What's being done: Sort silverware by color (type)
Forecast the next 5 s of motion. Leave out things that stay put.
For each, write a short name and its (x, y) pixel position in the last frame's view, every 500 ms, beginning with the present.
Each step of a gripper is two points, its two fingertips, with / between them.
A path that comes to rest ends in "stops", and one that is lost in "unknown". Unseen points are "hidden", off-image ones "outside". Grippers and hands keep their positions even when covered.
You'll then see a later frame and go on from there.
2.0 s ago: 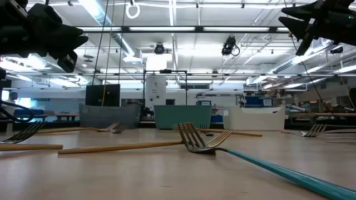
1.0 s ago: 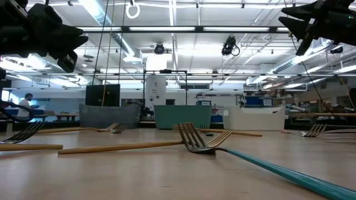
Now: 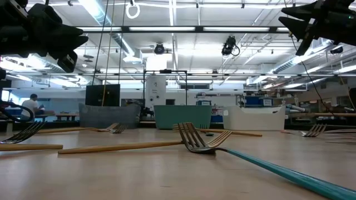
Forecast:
gold fork: (217, 131) (217, 131) (217, 131) (217, 131) (217, 131) (217, 131) (217, 131) (217, 131) (217, 131) (214, 122) (209, 111)
robot's left gripper: (87, 39)/(82, 33) (87, 39)/(82, 33) (87, 40)/(82, 35) (91, 39)/(87, 33) (84, 6)/outside (93, 23)/(91, 17) (93, 25)/(92, 20) (95, 33)/(95, 28) (96, 37)/(95, 32) stops
robot's right gripper: (281, 12)/(278, 19) (281, 12)/(278, 19) (281, 12)/(279, 19) (283, 11)/(280, 19) outside/(285, 7) (238, 0)/(241, 5) (199, 54)/(202, 57) (192, 104)/(195, 105) (190, 120)/(193, 121) (181, 132)/(185, 132) (175, 108)/(176, 108)

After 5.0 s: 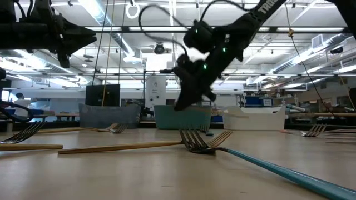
gold fork: (209, 111) (190, 63) (183, 83) hidden hidden hidden hidden hidden hidden hidden hidden
robot's left gripper: (96, 39)/(96, 34) (97, 40)/(96, 35) (97, 40)/(96, 35) (97, 40)/(96, 35) (97, 40)/(96, 35) (91, 20)/(91, 15) (88, 6)/(87, 0) outside (119, 17)/(119, 16) (116, 69)/(116, 67) (114, 95)/(111, 96)
robot's right gripper: (175, 108)/(176, 108) (175, 32)/(175, 32) (170, 72)/(170, 72) (173, 95)/(174, 95) (171, 84)/(174, 84) (178, 19)/(181, 21) outside outside outside (203, 30)/(205, 30) (207, 37)/(209, 38)

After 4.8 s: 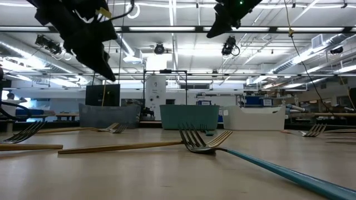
pink-handled silver fork: (109, 130) (109, 130) (109, 130) (120, 121) (131, 112) (128, 100) (112, 90) (113, 93) hidden hidden hidden
robot's left gripper: (115, 82)/(113, 81) (117, 109)/(112, 111) (112, 123)/(107, 125) (109, 134)/(103, 136) (111, 132)/(111, 132) (140, 89)/(140, 89) (118, 91)/(118, 91) (118, 93)/(118, 94) (121, 92)/(123, 92) (147, 70)/(147, 68) (159, 54)/(159, 50)
robot's right gripper: (207, 37)/(209, 37) (208, 38)/(209, 39) (211, 42)/(212, 43) (212, 43)/(213, 44) (212, 43)/(213, 44) (212, 43)/(213, 44) (214, 46)/(216, 47) (219, 50)/(220, 51) (232, 55)/(235, 57) (248, 53)/(252, 57) (243, 35)/(247, 41)

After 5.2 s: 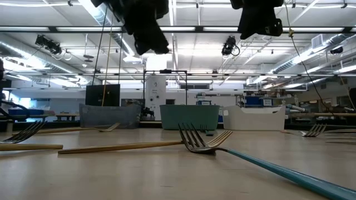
teal-handled silver fork: (267, 165) (267, 165) (267, 165) (267, 165) (267, 165) (268, 159) (269, 132) (276, 56) (262, 34) (247, 41) (239, 51)
robot's left gripper: (168, 50)/(168, 44) (181, 84)/(182, 76) (180, 105)/(182, 95) (182, 121)/(185, 112) (183, 126)/(187, 117) (186, 141)/(190, 134) (184, 133)/(184, 132) (203, 73)/(203, 72) (205, 39)/(205, 39) (202, 46)/(202, 46) (203, 44)/(203, 43)
robot's right gripper: (240, 32)/(243, 39) (252, 22)/(252, 29) (266, 9)/(265, 19) (267, 6)/(266, 16) (265, 8)/(264, 17) (264, 7)/(263, 16) (261, 9)/(260, 18) outside/(258, 2) (234, 12)/(234, 20) (221, 31)/(224, 38) (216, 50)/(220, 56)

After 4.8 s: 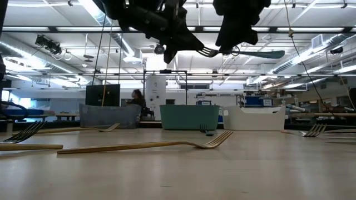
teal-handled silver fork: (240, 53) (238, 48) (230, 56) (236, 74) (245, 89) hidden hidden hidden hidden hidden hidden
robot's left gripper: (203, 45)/(203, 44) (201, 46)/(201, 46) (196, 52)/(196, 49) (190, 55)/(192, 50) (173, 79)/(176, 76) (149, 94)/(152, 90) (137, 86)/(141, 79) (105, 59)/(113, 50) (31, 22)/(41, 12) outside outside
robot's right gripper: (218, 47)/(222, 53) (216, 51)/(219, 56) (217, 61)/(217, 61) (235, 76)/(235, 76) (245, 97)/(246, 96) (246, 96)/(247, 95) (244, 94)/(245, 92) (241, 94)/(243, 93) (242, 97)/(244, 97) (239, 99)/(241, 99) (242, 100)/(244, 99)

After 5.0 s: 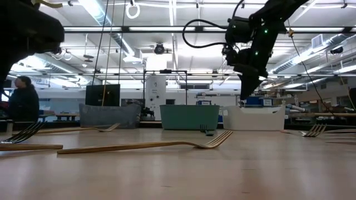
dark-handled silver fork: (19, 136) (19, 136) (19, 136) (27, 137) (54, 107) (81, 77) (115, 56) (153, 41) (177, 31) (181, 27) (183, 26)
robot's left gripper: outside outside outside (5, 142)/(7, 142) (24, 111)/(25, 111) (79, 71)/(80, 71) (138, 54)/(139, 54) (171, 36)/(171, 36) (182, 20)/(183, 19) stops
robot's right gripper: (242, 100)/(244, 99) (242, 99)/(244, 99) (242, 99)/(244, 99) (243, 99)/(245, 99) (244, 99)/(245, 99) (237, 98)/(239, 98) (195, 59)/(196, 62) (186, 42)/(187, 43) (187, 34)/(189, 37) (183, 30)/(186, 33) (174, 36)/(176, 37)

